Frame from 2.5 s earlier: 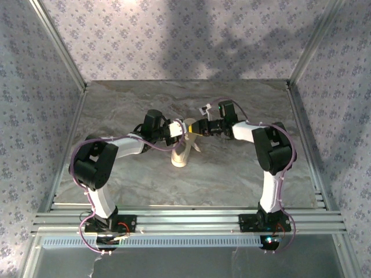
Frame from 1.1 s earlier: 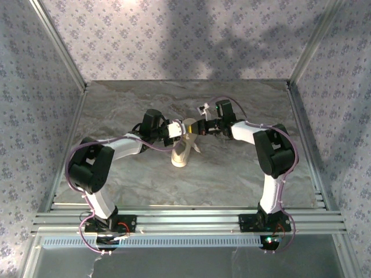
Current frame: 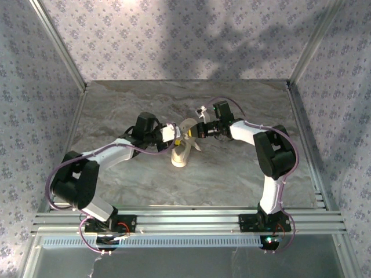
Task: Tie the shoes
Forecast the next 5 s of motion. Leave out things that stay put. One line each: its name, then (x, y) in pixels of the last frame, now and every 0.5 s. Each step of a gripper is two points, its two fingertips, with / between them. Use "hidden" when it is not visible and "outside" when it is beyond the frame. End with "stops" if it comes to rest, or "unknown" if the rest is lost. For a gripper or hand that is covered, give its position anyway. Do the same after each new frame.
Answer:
robot's left gripper: (176, 133)/(179, 141) (178, 144)/(178, 144) (192, 145)/(192, 145) (199, 150)/(199, 150) (195, 139)/(201, 145) (167, 130)/(173, 133) (175, 154)/(180, 155) (167, 136)/(173, 141) (176, 122)/(177, 129) (183, 127)/(183, 135) (184, 136)/(184, 136)
robot's right gripper: (188, 133)/(188, 133) (187, 126)/(187, 126) (180, 127)/(180, 127) (177, 125)/(177, 125) (179, 122)/(183, 121) (195, 126)/(202, 125) (194, 148)/(202, 146) (195, 143)/(202, 140) (195, 146)/(202, 143) (196, 145)/(200, 144) (200, 143)/(200, 143)

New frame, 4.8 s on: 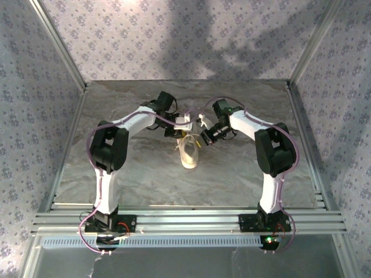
robot's left gripper: (185, 131)/(185, 136) (179, 136)/(179, 136) (174, 142)/(174, 142) (172, 140)/(172, 140) (171, 143)/(171, 143) (170, 145)/(170, 145) (169, 145)/(169, 145) (162, 135)/(164, 143) (155, 127)/(158, 135) (163, 131)/(165, 138) (178, 125)/(180, 132)
robot's right gripper: (198, 145)/(199, 144) (200, 141)/(200, 141) (202, 145)/(203, 145) (205, 143)/(205, 143) (205, 144)/(205, 144) (205, 146)/(205, 146) (206, 147)/(206, 147) (209, 132)/(217, 132) (210, 131)/(218, 130) (193, 137)/(199, 134) (196, 135)/(196, 135)

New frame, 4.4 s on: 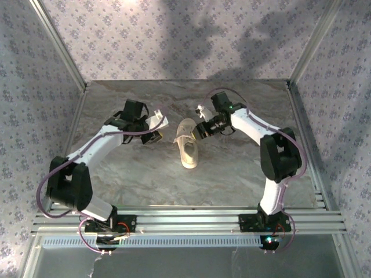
robot's left gripper: (158, 129)/(161, 136) (175, 126)/(177, 133) (189, 124)/(189, 131) (191, 132)/(191, 135) (192, 131)/(192, 138) (191, 136)/(191, 136) (192, 135)/(192, 135) (191, 136)/(191, 137) (188, 136)/(188, 139) (179, 121)/(185, 135) (153, 113)/(166, 127)
robot's right gripper: (194, 136)/(200, 133) (196, 136)/(196, 136) (197, 133)/(197, 133) (198, 134)/(198, 134) (198, 134)/(198, 134) (199, 133)/(199, 133) (202, 132)/(202, 132) (205, 131)/(205, 131) (208, 131)/(210, 130) (208, 129)/(213, 128) (210, 132)/(215, 131)

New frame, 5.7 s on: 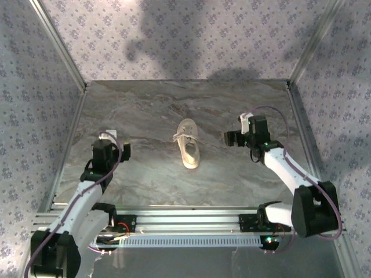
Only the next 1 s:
robot's left gripper: (103, 144)/(125, 144) (99, 148)/(120, 146) (109, 137)/(129, 137)
robot's right gripper: (228, 134)/(247, 131) (247, 143)/(268, 145) (246, 136)/(266, 136)

